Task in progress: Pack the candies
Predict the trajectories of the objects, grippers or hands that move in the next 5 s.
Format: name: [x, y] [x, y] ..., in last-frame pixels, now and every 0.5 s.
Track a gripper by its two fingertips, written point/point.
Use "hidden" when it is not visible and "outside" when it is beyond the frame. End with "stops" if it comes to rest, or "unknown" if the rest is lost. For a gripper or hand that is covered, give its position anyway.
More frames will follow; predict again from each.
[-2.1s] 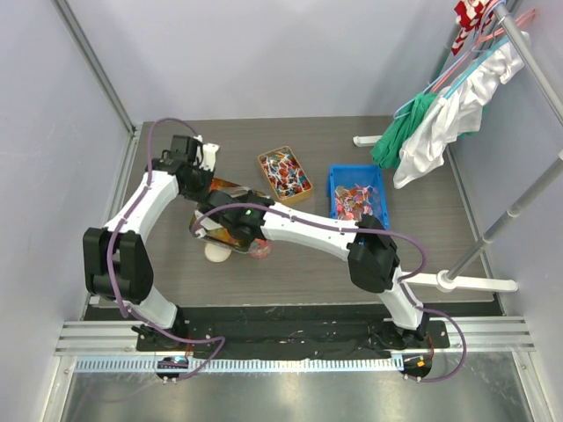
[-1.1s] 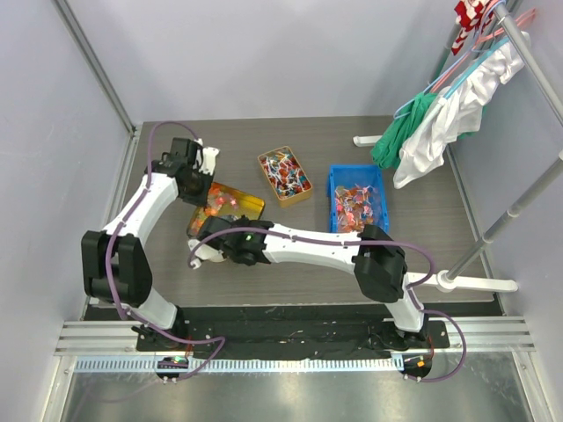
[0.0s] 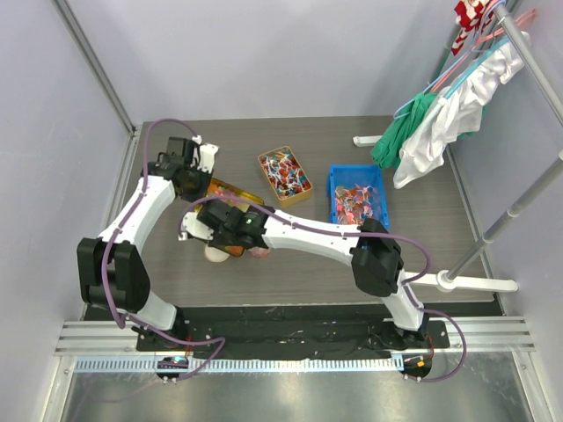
square gold tin of gummy candies: [226, 216] [226, 214] [226, 212] [226, 211] [220, 210] [212, 209] [204, 208] stops
metal scoop: [225, 214] [219, 223] [223, 217] [237, 216] [252, 220] [268, 225] [283, 230] [280, 234] [278, 234] stops
robot's left gripper: [206, 200]/[206, 200] [207, 197]/[208, 197] [208, 196]/[209, 196] [208, 196]/[208, 196] [199, 194]/[200, 194] [180, 188]/[180, 188] [180, 198]/[180, 198] stops
robot's right gripper: [232, 232]/[232, 230] [238, 233]/[238, 232] [244, 224]/[244, 222] [262, 219]/[262, 217] [290, 232]/[290, 230] [307, 232]/[307, 230] [310, 228]/[310, 227] [310, 229]/[310, 227] [309, 228]/[309, 226] [309, 225]/[308, 224] [308, 223]/[307, 221]

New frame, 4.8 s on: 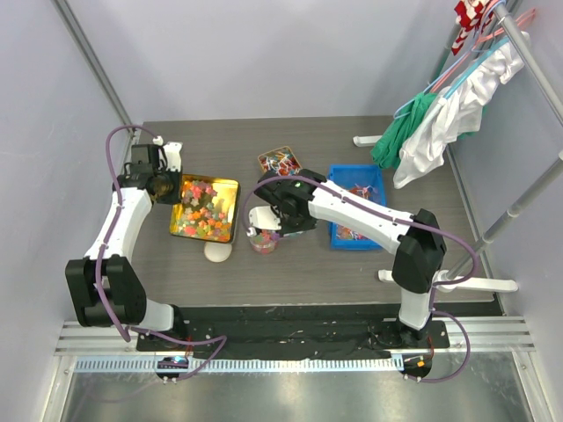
square gold tin of gummy candies: [204, 208] [199, 207] [195, 207] [194, 206] [192, 199] [180, 178] [170, 170] stops
metal scoop: [278, 230] [277, 229] [277, 227] [279, 220] [283, 203] [285, 198] [285, 198] [284, 195] [301, 184] [317, 176] [325, 175]
robot's left gripper: [181, 198]/[181, 198] [181, 198]/[181, 198] [171, 202]/[172, 202] [170, 201]/[171, 201] [169, 195]/[170, 195] [162, 174]/[162, 174] [142, 170]/[146, 170] [126, 176]/[152, 173] [172, 157]/[199, 163] [228, 113]/[252, 130] [252, 141]/[270, 159]
robot's right gripper: [309, 224]/[308, 223] [308, 223]/[307, 222] [306, 221]/[306, 219] [303, 223]/[303, 222] [310, 211]/[310, 209] [311, 210]/[312, 209] [312, 210]/[312, 208] [310, 208]/[310, 206] [325, 189]/[326, 187] [342, 191]/[342, 189] [349, 186]/[350, 185]

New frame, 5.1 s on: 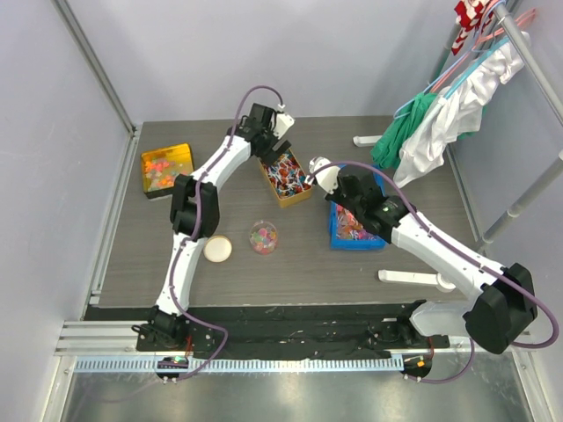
rectangular tin of lollipops: [285, 176] [273, 182] [263, 185] stops
metal scoop: [325, 174] [324, 176] [317, 177] [299, 178] [295, 173] [293, 168] [293, 165] [292, 166] [290, 171] [288, 176] [284, 173]
robot's left gripper: [252, 141]/[271, 160] [241, 163]/[257, 179] [224, 168]/[241, 184] [248, 124]/[267, 141] [273, 157]/[284, 167] [282, 165]/[287, 171] [287, 169]/[287, 169] [288, 172]/[289, 172] [288, 176]/[288, 176] stops
robot's right gripper: [348, 188]/[349, 186] [347, 191]/[348, 189] [339, 194]/[340, 193] [324, 191]/[325, 190] [316, 187]/[317, 186] [312, 183]/[312, 181] [313, 181]/[313, 179] [306, 190]/[314, 174] [311, 189]/[315, 182] [310, 192]/[314, 183] [313, 188]/[313, 187]

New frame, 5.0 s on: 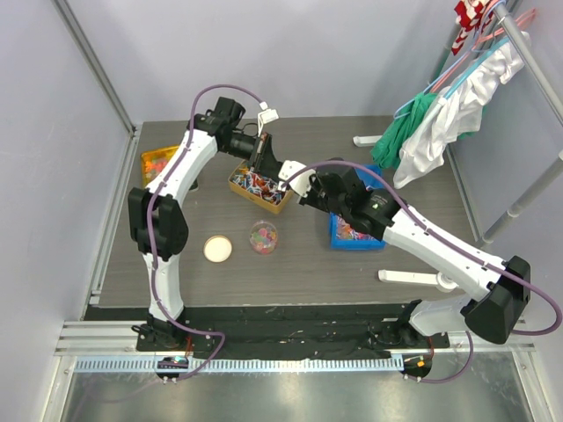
rectangular tin of lollipops: [261, 185] [261, 185] [261, 185] [261, 185] [261, 185] [261, 185] [264, 189] [261, 187] [252, 175] [256, 178] [259, 181]
robot's left gripper: [287, 179]/[288, 179] [257, 149]/[266, 152] [213, 148]/[234, 155] [214, 161]/[232, 171] [223, 169]/[237, 177] [228, 173]/[236, 179] [241, 183]/[241, 183] [241, 183]/[241, 183] [235, 180]/[236, 180] [243, 190]/[243, 190] [237, 188]/[238, 188]

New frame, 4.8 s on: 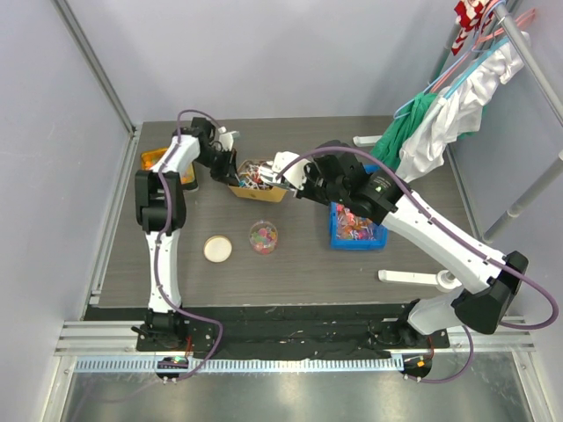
metal scoop: [274, 174] [274, 172] [276, 171] [274, 174] hidden hidden hidden hidden hidden [260, 182] [263, 180]
robot's left gripper: [242, 186]/[242, 186] [237, 181]/[237, 181] [235, 181]/[235, 181] [237, 183]/[237, 183] [237, 183]/[237, 183] [235, 187]/[235, 187] [231, 188]/[232, 189] [228, 186]/[229, 186] [231, 184]/[231, 184] [232, 180]/[233, 180] [233, 179]/[234, 179]
robot's right gripper: [308, 185]/[308, 183] [308, 176]/[309, 175] [315, 171]/[315, 169] [301, 171]/[301, 170] [301, 175]/[301, 173] [287, 184]/[287, 183] [274, 197]/[274, 196] [268, 197]/[268, 196] [273, 194]/[274, 192] [280, 186]/[280, 185] [284, 183]/[285, 182]

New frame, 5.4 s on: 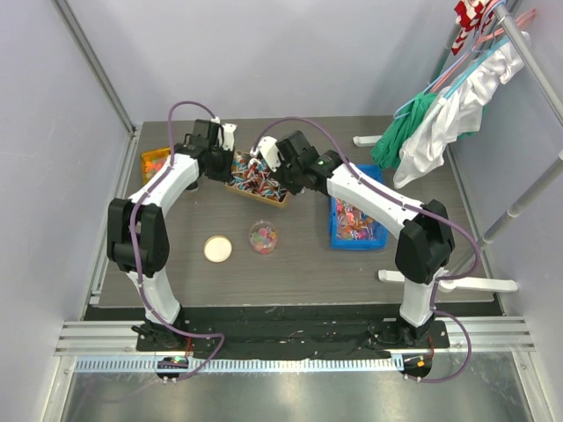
metal scoop: [267, 179] [270, 188] [275, 205] [278, 228] [278, 231] [278, 232] [275, 229] [271, 219] [272, 220] [275, 229] [273, 228]
clear round jar: [263, 237] [263, 237] [263, 237] [263, 237] [263, 237] [263, 237] [263, 237] [263, 237] [264, 244] [266, 256] [267, 258]
robot's left gripper: [230, 178]/[231, 179] [226, 177]/[227, 178] [222, 177]/[222, 177] stops
robot's right gripper: [286, 184]/[287, 183] [289, 191]/[290, 190] [298, 213]/[298, 212] [306, 227]/[306, 226] [309, 226]/[309, 225] [311, 225]/[311, 224] [307, 225]/[307, 224] [298, 213]/[298, 212] [296, 212]/[296, 211] [299, 229]/[299, 228] [295, 227]/[295, 226]

